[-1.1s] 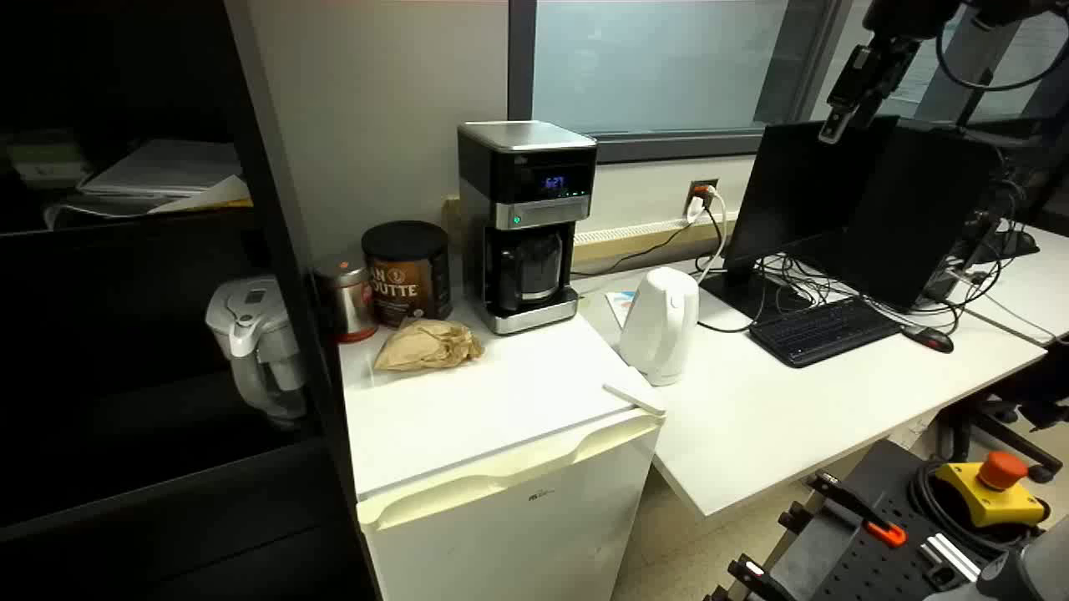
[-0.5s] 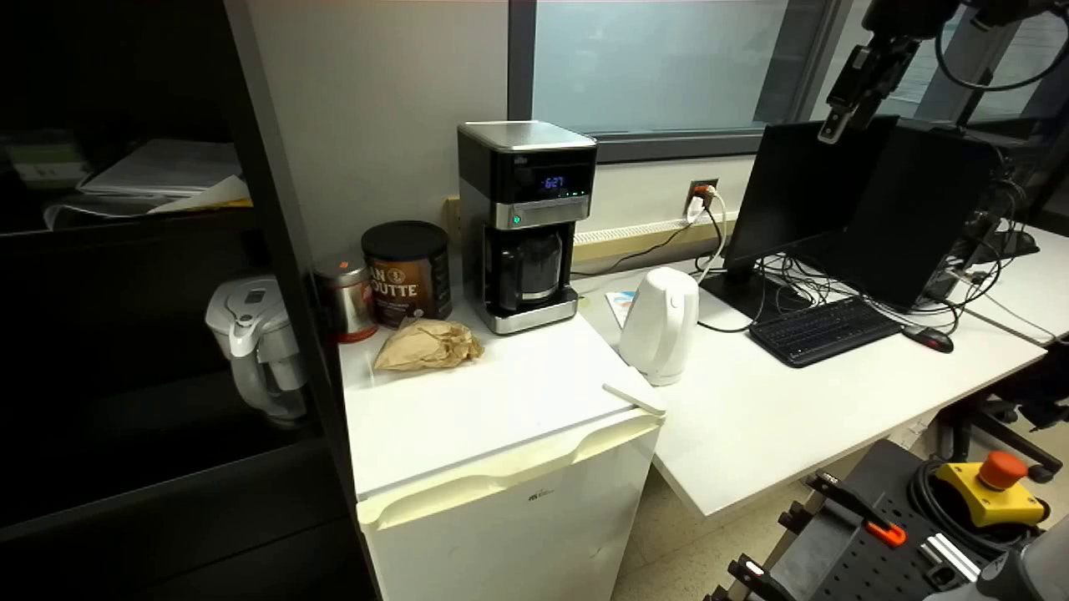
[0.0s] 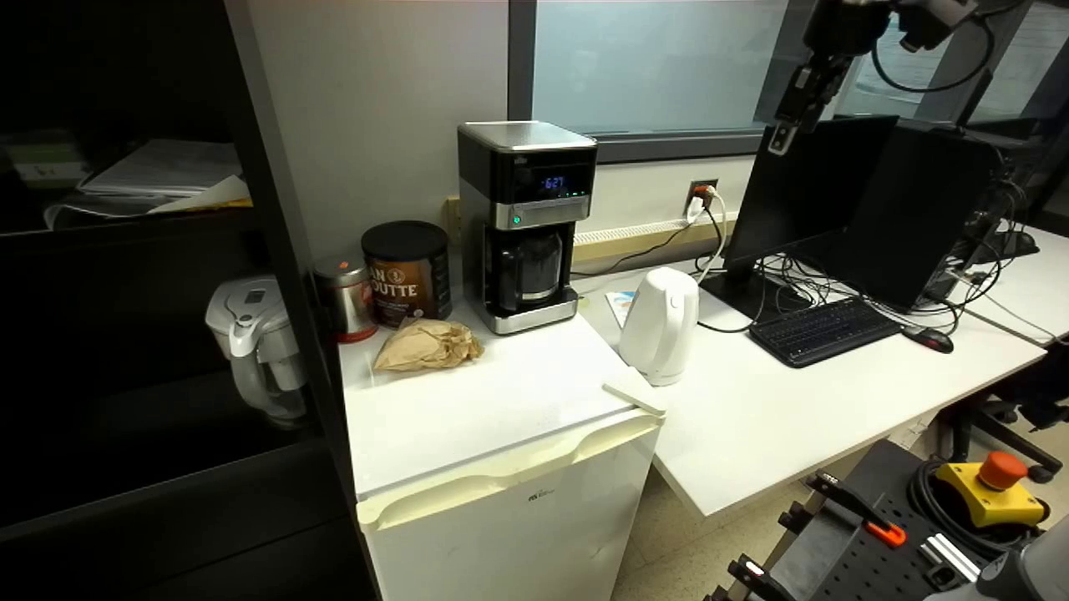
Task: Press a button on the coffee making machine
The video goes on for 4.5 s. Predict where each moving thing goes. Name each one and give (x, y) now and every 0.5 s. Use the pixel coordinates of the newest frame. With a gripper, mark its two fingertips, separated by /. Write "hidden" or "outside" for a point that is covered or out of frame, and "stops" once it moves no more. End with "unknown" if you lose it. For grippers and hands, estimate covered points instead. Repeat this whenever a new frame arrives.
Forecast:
gripper: (804, 129)/(777, 151) (714, 150)/(702, 178) (649, 180)/(648, 188) (613, 195)/(612, 196) (590, 200)/(590, 201) (578, 199)/(578, 199) (578, 201)/(577, 201) (581, 198)/(581, 199) (598, 198)/(598, 198) (601, 204)/(601, 205)

